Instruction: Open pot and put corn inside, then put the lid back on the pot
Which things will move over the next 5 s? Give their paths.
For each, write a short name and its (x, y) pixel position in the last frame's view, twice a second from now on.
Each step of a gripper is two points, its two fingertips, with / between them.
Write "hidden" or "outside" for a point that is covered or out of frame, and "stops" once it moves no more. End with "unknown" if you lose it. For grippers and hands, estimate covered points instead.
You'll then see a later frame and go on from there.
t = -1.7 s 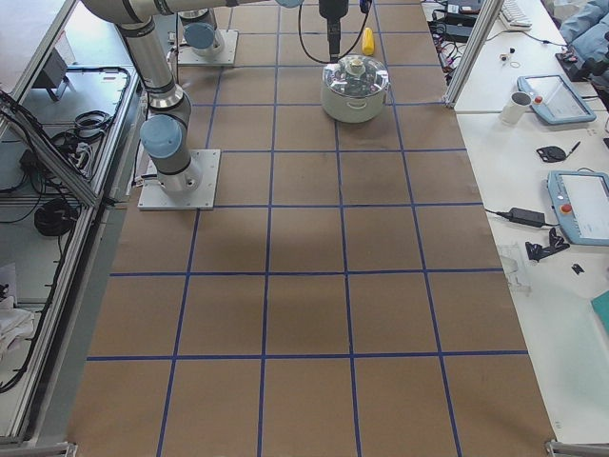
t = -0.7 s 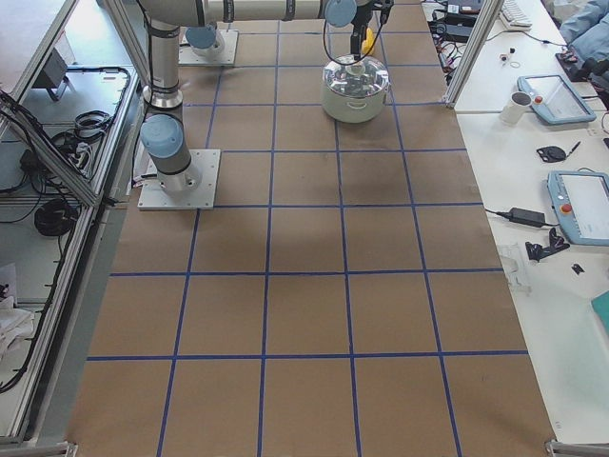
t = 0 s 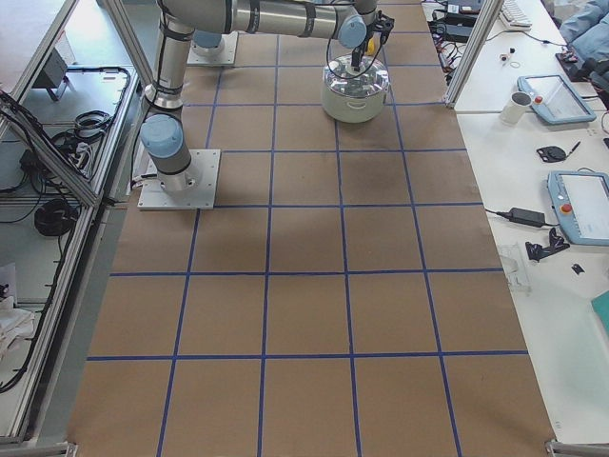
glass pot lid: (356, 75) (356, 75) (356, 74) (357, 71) (357, 73) (359, 80) (356, 98) (356, 102) stops
robot's left gripper: (375, 2)/(356, 10) (381, 17)/(363, 24) (381, 27)/(363, 34) (379, 32)/(362, 39) (380, 35)/(363, 42) (375, 38)/(367, 42) (371, 20)/(363, 23) (364, 13)/(357, 15) (365, 35)/(357, 38) (366, 60)/(359, 63) (365, 72)/(357, 75)
robot's right gripper: (364, 54)/(357, 72) (361, 59)/(354, 76) (358, 64)/(353, 76) (357, 64)/(354, 73) (360, 56)/(357, 65) (361, 63)/(360, 74) (357, 85)/(358, 96) stops

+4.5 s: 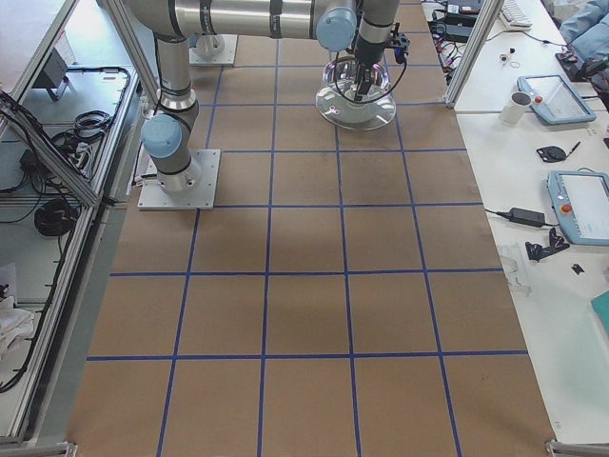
glass pot lid: (356, 105) (356, 103) (355, 102) (355, 100) (356, 82) (358, 65) (359, 57) (358, 66) (357, 71) stops
robot's left gripper: (366, 61)/(359, 64) (365, 72)/(357, 75) (371, 61)/(352, 70) (365, 35)/(344, 45) outside/(339, 7) outside outside outside outside outside outside
robot's right gripper: (357, 89)/(358, 101) (357, 89)/(358, 100) (357, 89)/(358, 100) (357, 85)/(357, 96) (360, 64)/(359, 75) (360, 46)/(358, 57) (361, 49)/(358, 61) (361, 57)/(358, 68) (361, 61)/(358, 71) stops

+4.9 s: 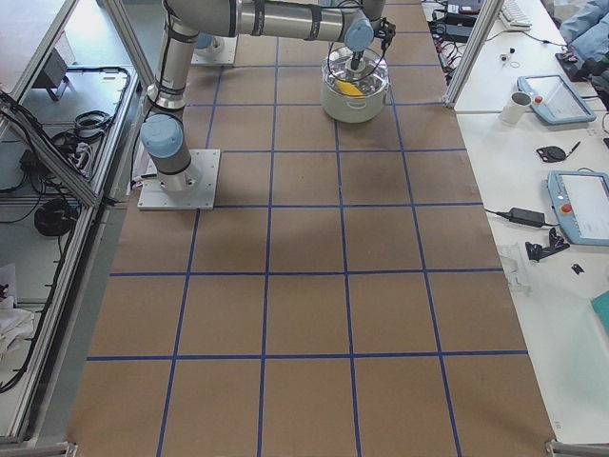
robot's right gripper: (357, 60)/(354, 70) (356, 62)/(353, 72) (356, 62)/(353, 72) (356, 60)/(351, 75) (364, 50)/(359, 70) (363, 54)/(362, 73) (347, 57)/(347, 76) (340, 46)/(340, 64) stops

